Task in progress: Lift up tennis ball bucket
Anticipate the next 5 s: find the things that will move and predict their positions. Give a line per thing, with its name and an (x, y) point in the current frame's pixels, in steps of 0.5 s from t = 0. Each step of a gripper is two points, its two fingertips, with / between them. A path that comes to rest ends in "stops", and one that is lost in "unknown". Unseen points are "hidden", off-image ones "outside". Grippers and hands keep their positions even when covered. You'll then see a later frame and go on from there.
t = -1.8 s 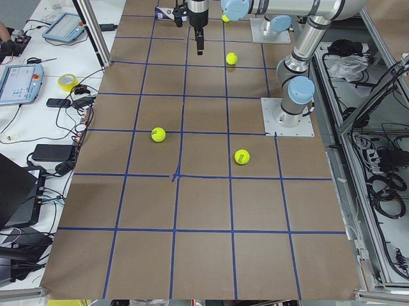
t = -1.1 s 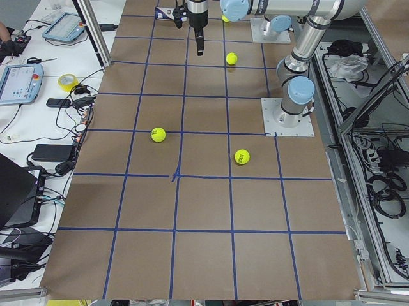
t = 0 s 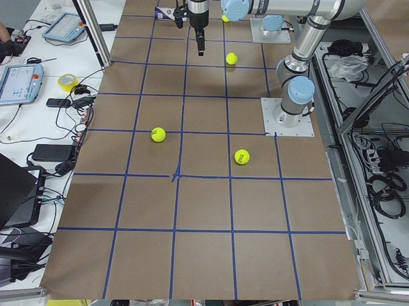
robot's right gripper: outside (166, 8)/(168, 0) (168, 17)/(170, 9) (169, 20)/(171, 13) (169, 21)/(171, 14) (169, 21)/(171, 14) (169, 22)/(171, 15) (169, 22)/(171, 15) (169, 21)/(170, 16) (168, 19)/(169, 13) (166, 21)/(166, 15)

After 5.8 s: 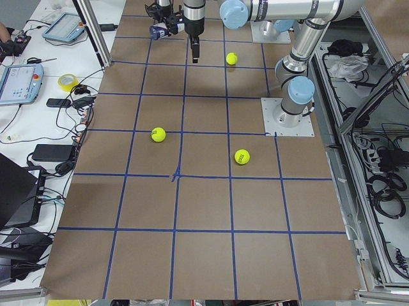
white and blue tennis ball can: (166, 29) (170, 42) (174, 54) (179, 63) (184, 72) stops
robot's left gripper: (195, 64)/(193, 50) (193, 73)/(192, 59) (194, 74)/(192, 60) (194, 74)/(192, 60) (194, 74)/(192, 59) (194, 74)/(193, 60) (194, 74)/(193, 60) (194, 74)/(193, 60) (194, 75)/(193, 61) (188, 77)/(187, 61) (182, 81)/(181, 65)
robot's right gripper: (170, 38)/(164, 32) (174, 50)/(165, 46) (180, 61)/(169, 58) (186, 71)/(176, 70) (189, 77)/(178, 76) (190, 78)/(177, 77) (189, 77)/(175, 75) (189, 65)/(174, 63) (187, 48)/(171, 44) (185, 22)/(170, 17) (187, 3)/outside

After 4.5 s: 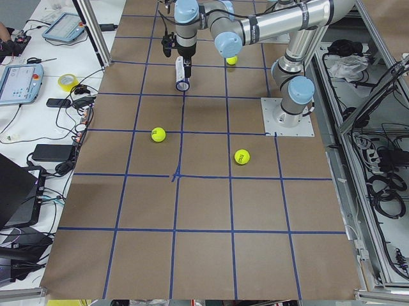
white and blue tennis ball can: (183, 73) (183, 73) (183, 73) (183, 73) (183, 73) (183, 73) (183, 72) (177, 72) (169, 73) (165, 73) (165, 72)
robot's left gripper: (188, 77)/(187, 61) (182, 82)/(181, 65) (177, 83)/(176, 66) (178, 84)/(177, 68) (184, 86)/(183, 70) (186, 83)/(186, 68) (186, 79)/(186, 73) (176, 71)/(175, 67) (168, 66)/(168, 66) (163, 59)/(163, 59) (166, 57)/(166, 57)
robot's right gripper: (185, 21)/(170, 16) (187, 3)/outside outside outside outside outside stops

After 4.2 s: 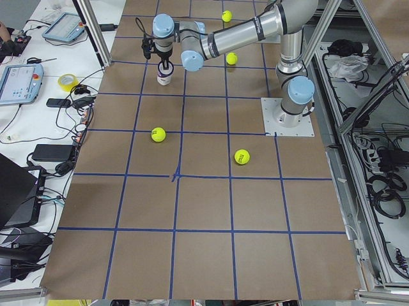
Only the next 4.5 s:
robot's left gripper: (165, 64)/(165, 64) (164, 57)/(164, 57) (167, 58)/(167, 58) (167, 58)/(167, 57) (166, 57)/(169, 46) (166, 47)/(169, 35) (169, 51)/(170, 38) (179, 58)/(179, 43) (187, 58)/(186, 44) (187, 58)/(187, 44)

